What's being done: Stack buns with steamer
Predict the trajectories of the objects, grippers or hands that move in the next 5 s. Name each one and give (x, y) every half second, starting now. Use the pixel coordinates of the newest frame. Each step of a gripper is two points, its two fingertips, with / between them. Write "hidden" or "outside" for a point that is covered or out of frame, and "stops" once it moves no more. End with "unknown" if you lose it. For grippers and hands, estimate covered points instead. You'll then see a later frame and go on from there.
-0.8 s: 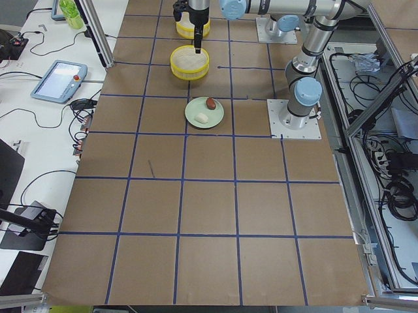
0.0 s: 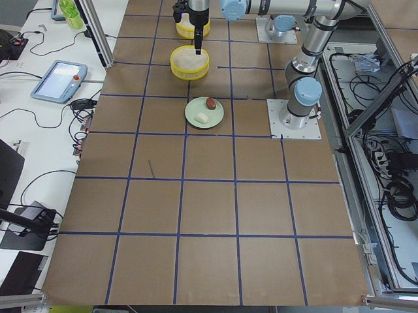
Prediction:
white bun: (202, 118) (202, 118) (202, 118) (202, 118) (202, 118) (198, 99) (195, 78) (191, 58) (189, 62) (187, 65) hidden
yellow steamer tier: (193, 26) (193, 25) (193, 24) (192, 24) (190, 23) (189, 18) (189, 14) (188, 9) (185, 19) (184, 30) (185, 42)
robot's left gripper: (198, 55)/(199, 42) (197, 74)/(200, 60) (202, 103)/(204, 89) (200, 114)/(202, 101) (197, 120)/(199, 109) (199, 116)/(199, 114) (187, 83)/(187, 82) (190, 57)/(190, 56) (190, 61)/(189, 50) (184, 71)/(186, 60) (196, 100)/(199, 89)
robot's right gripper: outside (189, 3)/outside (189, 14)/(189, 7) (190, 16)/(190, 13) (190, 14)/(190, 13) (190, 3)/(190, 2) outside outside (190, 6)/(190, 5) (187, 21)/(187, 20) (189, 34)/(189, 33)

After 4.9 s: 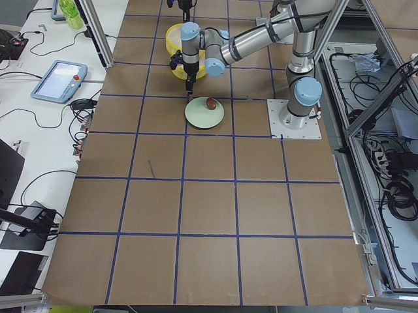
brown bun: (211, 103) (209, 103) (208, 103) (203, 97) (193, 80) (188, 68) (186, 58) (184, 52) (183, 48) stops
yellow steamer tier: (185, 40) (187, 46) (189, 51) (190, 54) stops
robot's left gripper: (190, 94)/(194, 83) (204, 106)/(207, 96) (207, 106)/(208, 102) (201, 101)/(202, 99) (191, 83)/(191, 82) (183, 65)/(184, 64) (182, 48)/(182, 47) (183, 47)/(183, 39) (177, 48)/(180, 34) (183, 60)/(187, 45) (195, 57)/(198, 43)
robot's right gripper: (188, 31)/(188, 30) (191, 40)/(191, 39) (191, 42)/(191, 42) (191, 44)/(192, 43) (191, 44)/(192, 41) (187, 32)/(188, 24) outside outside stops

